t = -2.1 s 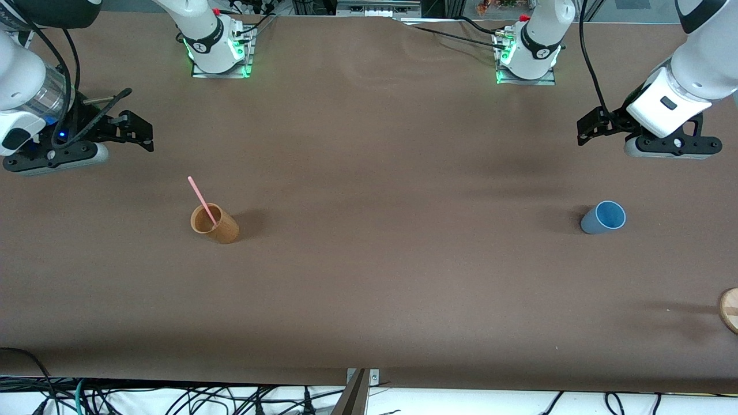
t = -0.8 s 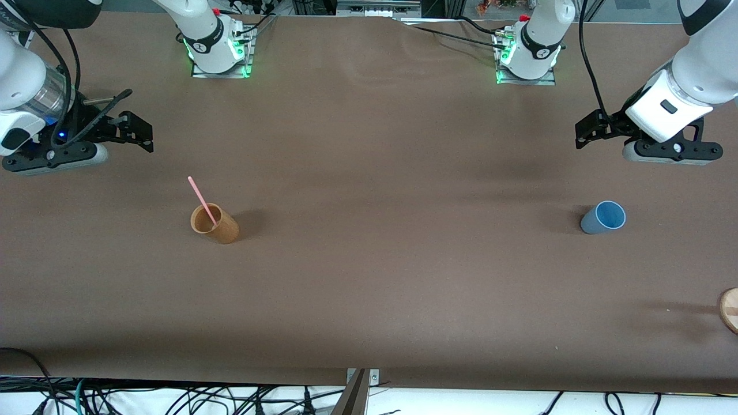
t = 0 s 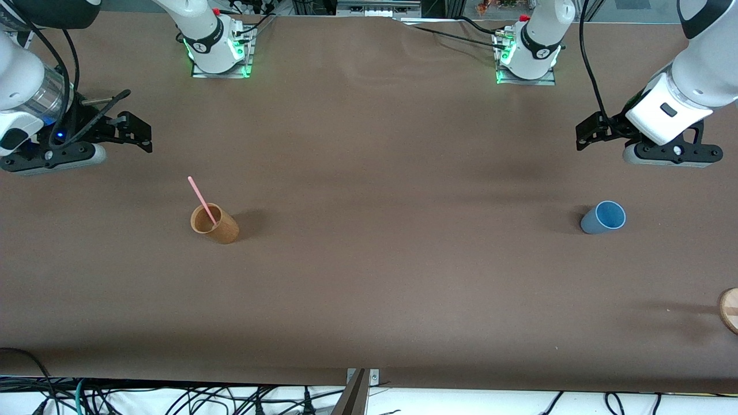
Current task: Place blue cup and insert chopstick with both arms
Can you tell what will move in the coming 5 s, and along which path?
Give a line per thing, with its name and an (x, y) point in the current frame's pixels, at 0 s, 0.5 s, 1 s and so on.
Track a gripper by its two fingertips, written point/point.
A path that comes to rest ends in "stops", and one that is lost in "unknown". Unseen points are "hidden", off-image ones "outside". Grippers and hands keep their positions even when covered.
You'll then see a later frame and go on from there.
robot's left gripper: (579, 145)/(624, 148) (580, 146)/(625, 149) (581, 151)/(626, 154) (581, 150)/(626, 153) (580, 143)/(624, 146) (576, 143)/(620, 146) (601, 180)/(640, 182) (621, 211)/(658, 221) (604, 219)/(635, 231) (609, 221)/(641, 234) (614, 219)/(645, 231)
robot's right gripper: (103, 157)/(149, 149) (102, 158)/(148, 150) (101, 158)/(148, 150) (100, 157)/(146, 150) (99, 157)/(146, 150) (98, 157)/(145, 150) (106, 160)/(152, 152) (146, 184)/(185, 177) (173, 201)/(205, 195) (183, 201)/(208, 196) (195, 196)/(203, 195)

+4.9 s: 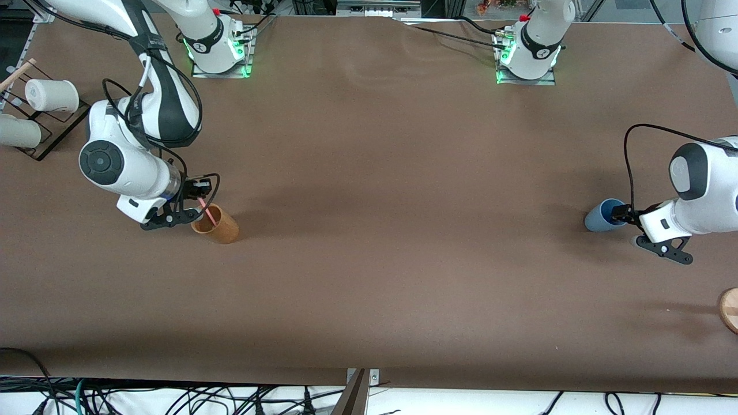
blue cup: (605, 216) (605, 216) (587, 220) (569, 226) hidden hidden hidden (400, 190) stops
pink chopstick: (209, 212) (206, 214) (201, 205) (195, 194) (208, 191) (223, 188) (234, 187) (257, 174) (318, 153) (381, 146) (403, 149)
robot's left gripper: (614, 219)/(646, 232) (606, 218)/(625, 226) (607, 229)/(609, 230) (583, 235)/(585, 235) (507, 212)/(509, 212) (412, 185)/(413, 185) (403, 196)/(414, 197) (420, 188)/(457, 192) (506, 193)/(549, 203) (565, 180)/(611, 185) (585, 159)/(630, 161)
robot's right gripper: (194, 196)/(203, 195) (194, 200)/(197, 199) (192, 200)/(195, 199) (179, 174)/(182, 173) (170, 145)/(174, 144) (201, 155)/(205, 153) (213, 161)/(216, 159) (241, 151)/(244, 150) (311, 124)/(314, 123) (380, 120)/(383, 120) (398, 125)/(401, 125)

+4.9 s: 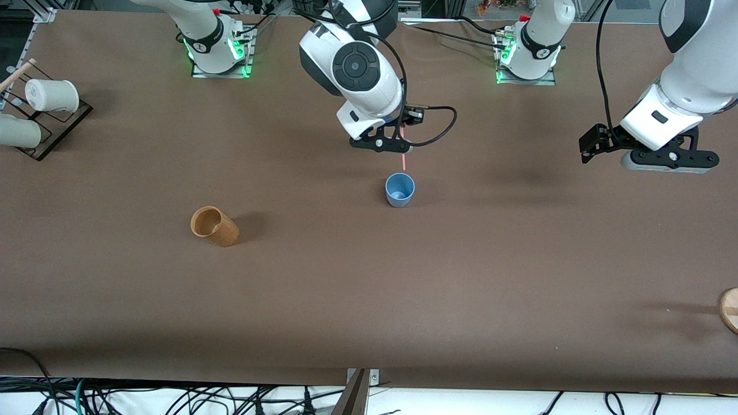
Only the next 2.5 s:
pink chopstick: (404, 148) (401, 158) (402, 174) (405, 194) stops
robot's right gripper: (399, 123)/(402, 123) (396, 131)/(400, 132) (390, 141)/(404, 143) (346, 155)/(381, 159) (190, 178)/(231, 173) (121, 155)/(166, 149)

